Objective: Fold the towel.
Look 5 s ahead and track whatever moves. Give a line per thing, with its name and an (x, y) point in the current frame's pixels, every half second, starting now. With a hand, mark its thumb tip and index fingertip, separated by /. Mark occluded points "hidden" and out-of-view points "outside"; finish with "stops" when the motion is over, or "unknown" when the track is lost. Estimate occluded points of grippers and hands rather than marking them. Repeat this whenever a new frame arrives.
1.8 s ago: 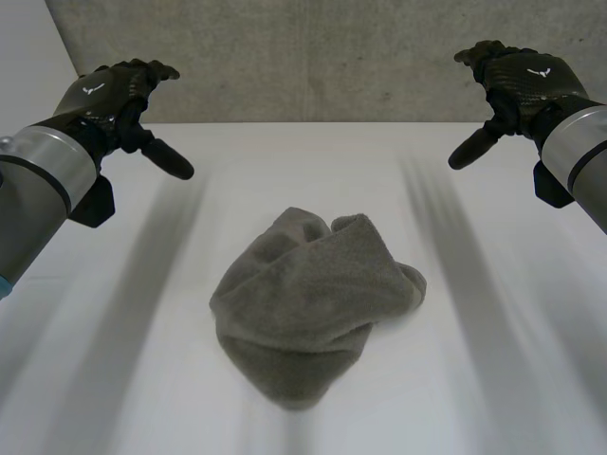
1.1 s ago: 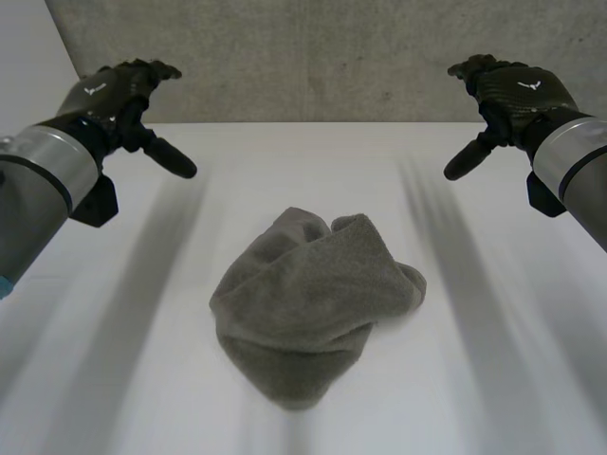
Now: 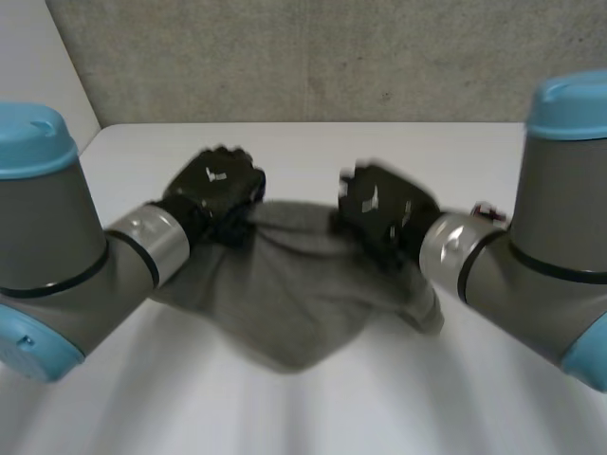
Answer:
gray towel: (296, 279) (255, 185) (278, 236) (286, 254) (278, 234) (279, 222) (314, 258) (322, 278) (325, 293) (318, 254) (306, 239)
left robot hand: (249, 237)/(260, 199) (241, 203)/(253, 92) (241, 229)/(259, 129) (229, 267)/(252, 196) (223, 227)/(242, 180) (224, 189)/(237, 147) (237, 237)/(254, 147) (238, 268)/(273, 197) (239, 287)/(280, 237) (237, 241)/(253, 210) (230, 231)/(248, 172)
right robot hand: (382, 263)/(340, 224) (387, 241)/(330, 157) (388, 252)/(340, 165) (368, 301)/(339, 223) (374, 263)/(353, 211) (383, 218)/(362, 187) (379, 249)/(343, 201) (394, 319)/(368, 246) (409, 360)/(390, 282) (397, 271)/(368, 229) (380, 256)/(333, 214)

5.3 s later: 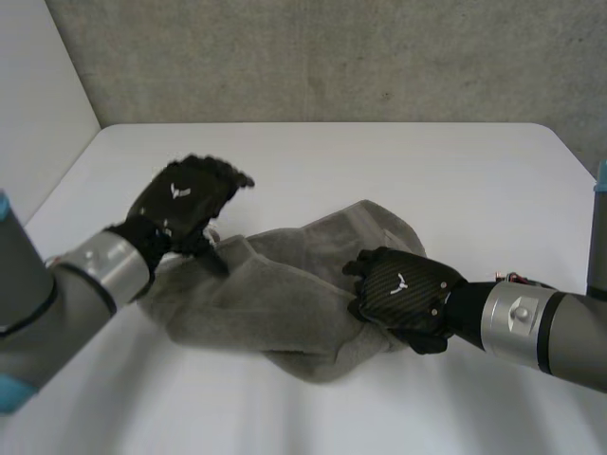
gray towel: (289, 293) (291, 294) (297, 290) (299, 207) (297, 85) (289, 249) (273, 253) (263, 259) (270, 261) (281, 261) (290, 244)
left robot hand: (225, 273)/(252, 185) (241, 280)/(265, 235) (220, 288)/(239, 264) (172, 197)/(187, 175) (135, 57)/(147, 39) (173, 259)/(180, 234) (113, 234)/(119, 208) (106, 239)/(113, 212) (117, 245)/(125, 219) (128, 250)/(138, 226) (139, 240)/(149, 217)
right robot hand: (403, 339)/(353, 309) (395, 335)/(365, 308) (414, 307)/(390, 281) (422, 219)/(395, 185) (406, 132)/(372, 80) (396, 318)/(360, 266) (415, 296)/(363, 220) (406, 298)/(328, 242) (417, 286)/(351, 244) (435, 269)/(390, 235) (448, 245)/(421, 216)

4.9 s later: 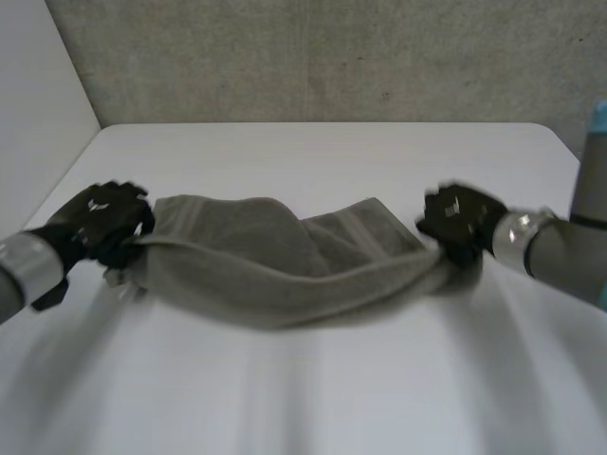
gray towel: (289, 261) (295, 178) (299, 114) (300, 79) (301, 45) (299, 72) (291, 194) (284, 251) (298, 255) (303, 254) (306, 255)
left robot hand: (138, 254)/(148, 231) (146, 186)/(156, 162) (151, 145)/(160, 120) outside outside outside (126, 197)/(133, 180) (100, 196)/(107, 179) (140, 177)/(150, 154) (158, 176)/(169, 138) (167, 180)/(178, 126)
right robot hand: (450, 256)/(421, 228) (442, 200)/(419, 167) (438, 166)/(418, 130) outside outside outside (449, 256)/(420, 227) (446, 297)/(413, 264) (445, 276)/(421, 249) (446, 265)/(427, 227) (448, 262)/(430, 207)

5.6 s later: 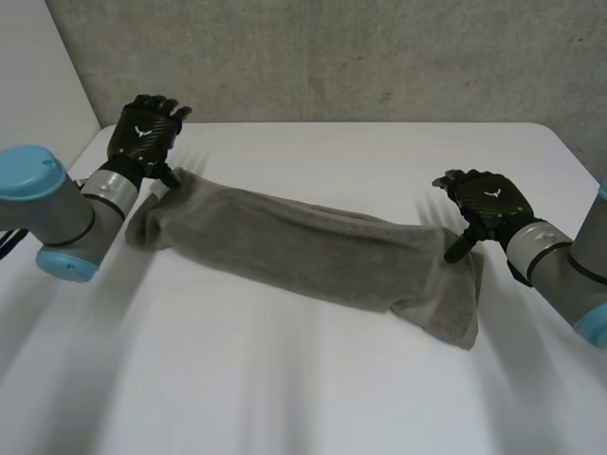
gray towel: (308, 255) (309, 255) (310, 255) (310, 255) (310, 255) (321, 257) (356, 258) (379, 261) (320, 268) stops
left robot hand: (176, 186)/(189, 111) (179, 198)/(192, 121) (182, 208)/(193, 127) (189, 214)/(187, 124) (196, 250)/(190, 161) (195, 251)/(188, 162) (195, 253)/(188, 165) (196, 256)/(190, 168) (202, 259)/(197, 170) (237, 270)/(239, 178) (286, 306)/(299, 218)
right robot hand: (450, 258)/(434, 183) (458, 266)/(442, 192) (464, 283)/(444, 209) (460, 328)/(426, 254) (459, 326)/(436, 289) (484, 310)/(469, 283) (497, 256)/(478, 228) (441, 216)/(414, 186) (271, 295)/(224, 251) (323, 282)/(272, 210) (384, 344)/(357, 285)

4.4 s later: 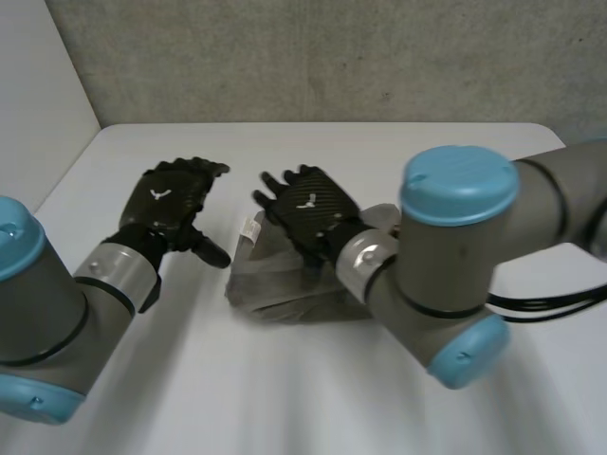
left robot hand: (227, 263)/(228, 170) (276, 299)/(287, 210) (278, 289)/(282, 209) (230, 265)/(227, 192) (262, 252)/(269, 174) (274, 221)/(283, 130) (317, 260)/(332, 173) (300, 265)/(315, 187) (265, 252)/(277, 177) (249, 262)/(263, 196) (244, 256)/(251, 198)
right robot hand: (311, 270)/(255, 195) (372, 332)/(340, 270) (388, 328)/(362, 277) (395, 328)/(371, 279) (402, 332)/(377, 281) stops

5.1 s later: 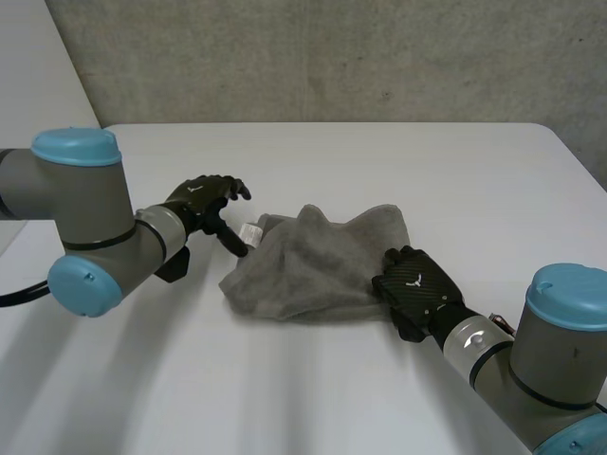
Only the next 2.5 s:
left robot hand: (244, 253)/(249, 197) (249, 262)/(256, 217) (255, 269)/(262, 230) (262, 274)/(267, 236) (250, 277)/(251, 239) (249, 281)/(248, 251)

